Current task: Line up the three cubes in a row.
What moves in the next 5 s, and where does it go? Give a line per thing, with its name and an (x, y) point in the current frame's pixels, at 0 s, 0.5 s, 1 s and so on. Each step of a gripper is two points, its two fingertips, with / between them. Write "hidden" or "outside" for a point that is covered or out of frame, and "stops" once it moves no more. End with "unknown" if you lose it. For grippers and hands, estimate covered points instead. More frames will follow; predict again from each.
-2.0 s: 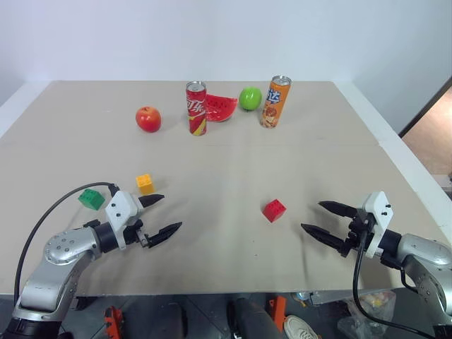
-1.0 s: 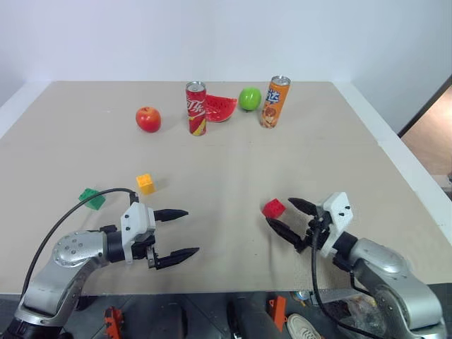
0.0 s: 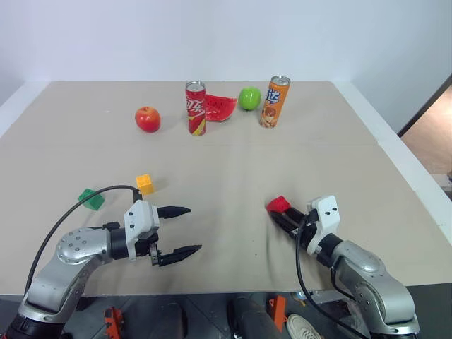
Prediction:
red cube block: (278, 208) (235, 190) (222, 192) (224, 200) stops
green cube block: (91, 199) (91, 199) (91, 199) (91, 199) (91, 199) (91, 199) (91, 199) (94, 200) (159, 200) (192, 206) (192, 204)
left gripper: (191, 210)/(202, 245) (171, 202)/(190, 227) (167, 204)/(189, 226) (167, 204)/(189, 227) (86, 186)/(121, 192) (62, 188)/(95, 193) (78, 195)/(111, 198) (86, 200)/(108, 200) (155, 195)/(169, 207) (189, 200)/(199, 215) (188, 197)/(198, 213)
right gripper: (284, 206)/(269, 211) (240, 186)/(230, 198) (225, 184)/(220, 203) (223, 188)/(224, 216) (226, 158)/(222, 185) (220, 153)/(213, 182) (222, 153)/(213, 180) (226, 153)/(215, 181) (230, 165)/(224, 195) (230, 171)/(225, 203) (231, 172)/(225, 203)

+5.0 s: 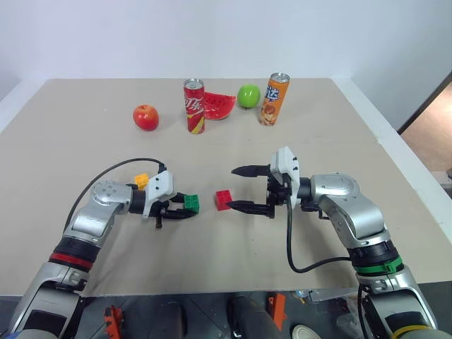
yellow cube block: (145, 184) (145, 184) (145, 184) (145, 184) (145, 184) (145, 184) (145, 184) (141, 182) (155, 199) (162, 211) (163, 211)
left gripper: (188, 197)/(198, 213) (191, 194)/(200, 210) (196, 195)/(201, 223) (172, 173)/(182, 201) (144, 164)/(167, 179) (129, 179)/(160, 178) (131, 179)/(157, 178) (133, 179)/(148, 177) (151, 192)/(162, 202) (160, 202)/(168, 217) (161, 201)/(167, 217)
right gripper: (231, 172)/(225, 203) (231, 172)/(225, 203) (231, 172)/(225, 203) (232, 172)/(226, 203) (233, 173)/(228, 204) (235, 173)/(231, 205) (235, 160)/(230, 190) (234, 160)/(229, 190) (234, 162)/(229, 192) (236, 162)/(231, 192) (238, 163)/(233, 193)

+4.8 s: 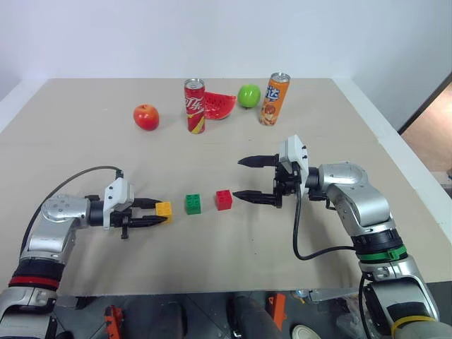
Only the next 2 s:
left gripper: (162, 203)/(168, 218) (160, 199)/(166, 215) (157, 197)/(161, 219) (153, 194)/(156, 222) (141, 176)/(151, 204)

